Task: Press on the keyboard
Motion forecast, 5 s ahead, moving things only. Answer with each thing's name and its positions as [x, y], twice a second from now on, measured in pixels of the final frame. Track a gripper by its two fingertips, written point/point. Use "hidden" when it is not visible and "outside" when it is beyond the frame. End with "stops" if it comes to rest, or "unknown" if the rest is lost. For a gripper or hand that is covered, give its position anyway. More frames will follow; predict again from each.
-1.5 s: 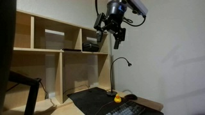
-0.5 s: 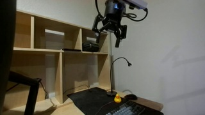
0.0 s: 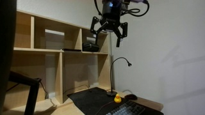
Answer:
gripper: [116, 46]/[97, 44] [136, 62]/[120, 59] [139, 62]/[121, 60] [144, 59]/[125, 60] [125, 49]/[110, 51] [117, 51]/[106, 52] [121, 53]/[115, 55] [121, 54]/[115, 56] [121, 54]/[115, 56] [127, 73]/[124, 72] [128, 75]/[127, 74]

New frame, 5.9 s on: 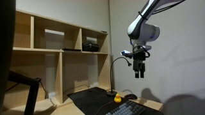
gripper: [138, 78]/[142, 78] [137, 88]/[144, 87] [136, 92]/[143, 91] [133, 98]/[141, 97] [132, 101]/[141, 101] [132, 104]/[142, 103] [134, 108]/[143, 107] [132, 105]/[141, 103] [132, 106]/[140, 103] stops

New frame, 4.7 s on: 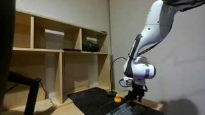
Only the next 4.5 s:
gripper: [131, 105]/[139, 102] [133, 109]/[140, 106] [133, 108]/[140, 105] [131, 105]/[138, 102] [130, 106]/[138, 103] [130, 106]/[138, 103] [133, 109]/[141, 106] [132, 109]/[140, 106] [132, 109]/[140, 107] [134, 102]/[142, 100]

